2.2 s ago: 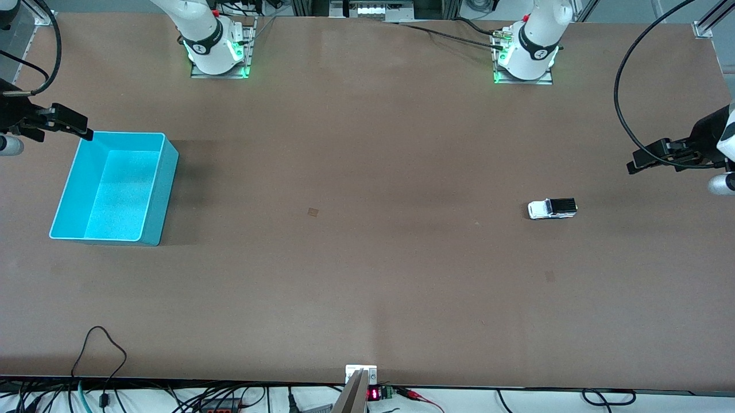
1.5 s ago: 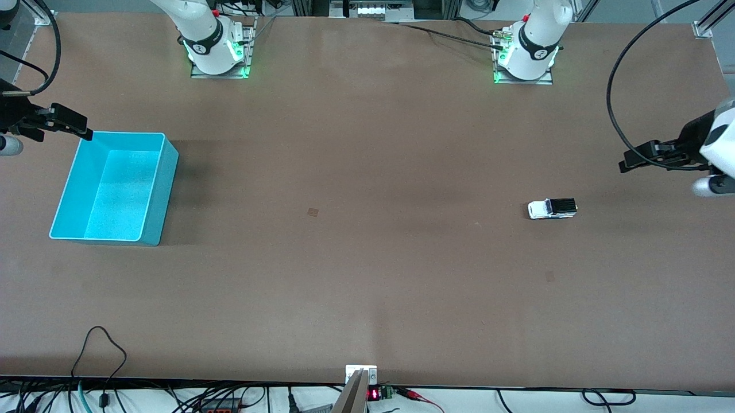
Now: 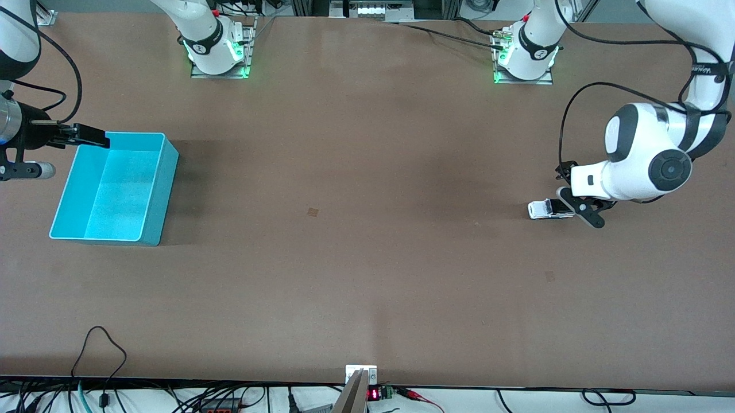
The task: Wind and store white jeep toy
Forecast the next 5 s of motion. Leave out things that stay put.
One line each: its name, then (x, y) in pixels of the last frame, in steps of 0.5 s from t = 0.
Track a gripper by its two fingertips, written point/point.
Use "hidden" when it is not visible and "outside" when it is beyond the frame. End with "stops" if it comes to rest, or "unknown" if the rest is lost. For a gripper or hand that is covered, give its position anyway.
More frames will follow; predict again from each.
robot's left gripper: (560, 178)/(584, 199) (562, 191)/(578, 219) (560, 191)/(567, 220) (561, 194)/(565, 224) (562, 194)/(566, 223) (560, 193)/(564, 221) (559, 194)/(561, 219) (557, 198)/(559, 216) (557, 201)/(559, 217) (561, 211)/(563, 228) (554, 210)/(555, 225)

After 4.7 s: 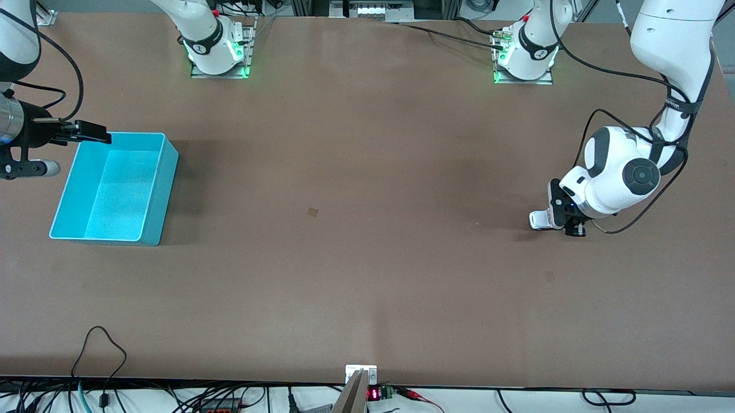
white jeep toy: (554, 219) (548, 215) (546, 212) (545, 212) (548, 212) (556, 212) (570, 211) (584, 211) (598, 210) (606, 210) (611, 210)
robot's left gripper: (559, 211)/(561, 227) (553, 207)/(554, 223) (551, 204)/(552, 220) (550, 204)/(551, 220) (551, 204)/(553, 220) (559, 204)/(561, 220) (576, 203)/(578, 219) (591, 202)/(593, 218) (605, 202)/(606, 218) (614, 202)/(615, 218) (618, 203)/(620, 218)

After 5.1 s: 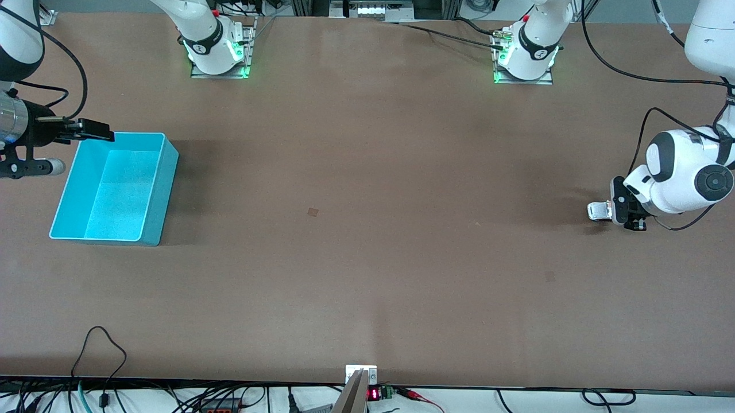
white jeep toy: (612, 210) (589, 210) (539, 210) (471, 210) (400, 210) (326, 210) (260, 210) (220, 211) (207, 211) stops
robot's left gripper: (618, 202)/(620, 219) (621, 199)/(623, 228) (620, 198)/(621, 228) (601, 208)/(606, 240) (575, 212)/(586, 245) (569, 222)/(593, 254) (557, 218)/(591, 239) (570, 220)/(609, 229) (600, 213)/(640, 214) (626, 198)/(669, 198) (634, 193)/(678, 190)
robot's right gripper: (71, 139)/(111, 137) (71, 139)/(111, 136) (71, 139)/(111, 136) (72, 139)/(111, 136) (72, 137)/(112, 135) (72, 136)/(111, 133) (72, 135)/(111, 133) (72, 136)/(111, 132) (79, 139)/(118, 133) (90, 153)/(127, 148) (120, 172)/(149, 153)

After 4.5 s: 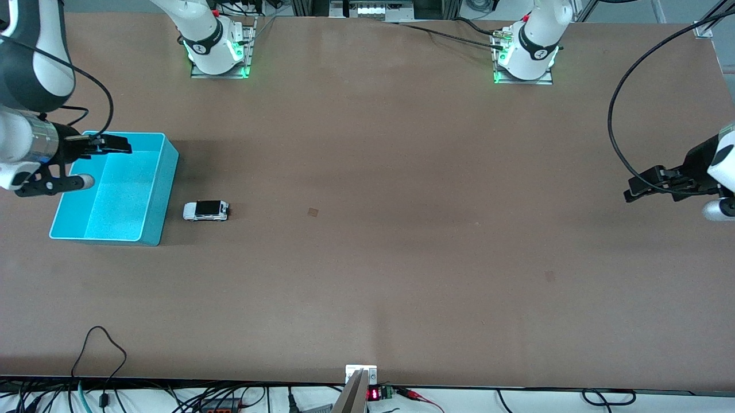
white jeep toy: (207, 211) (207, 211) (207, 211) (207, 211) (207, 211) (207, 211) (207, 211) (206, 208) (194, 208) (172, 205) (149, 197)
robot's left gripper: (627, 198)/(670, 197) (635, 193)/(678, 190) (633, 187)/(676, 185) (633, 185)/(677, 183) stops
robot's right gripper: (91, 155)/(128, 149) (122, 172)/(151, 153) (150, 189)/(169, 161) (169, 205)/(178, 174) (189, 213)/(194, 183) (199, 217)/(203, 188) (204, 219)/(207, 191) (208, 216)/(209, 201) (197, 220)/(200, 205) (142, 215)/(154, 200) (97, 204)/(115, 195)

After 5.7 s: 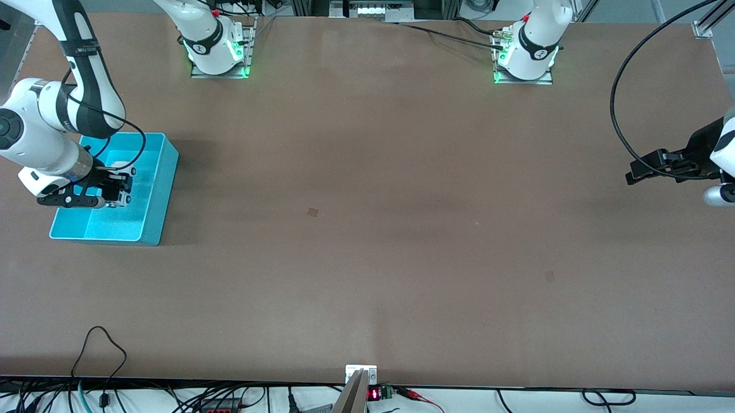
white jeep toy: (115, 185) (116, 182) (125, 185) (128, 186) (131, 187) stops
robot's right gripper: (109, 188)/(127, 189) (111, 185)/(128, 187) (120, 186)/(136, 189) (122, 188)/(138, 190) (125, 189)/(141, 191) (125, 189)/(142, 191) (118, 189)/(145, 191) (107, 190)/(137, 192) (86, 180)/(119, 183) (56, 161)/(95, 163) (12, 134)/(59, 137)

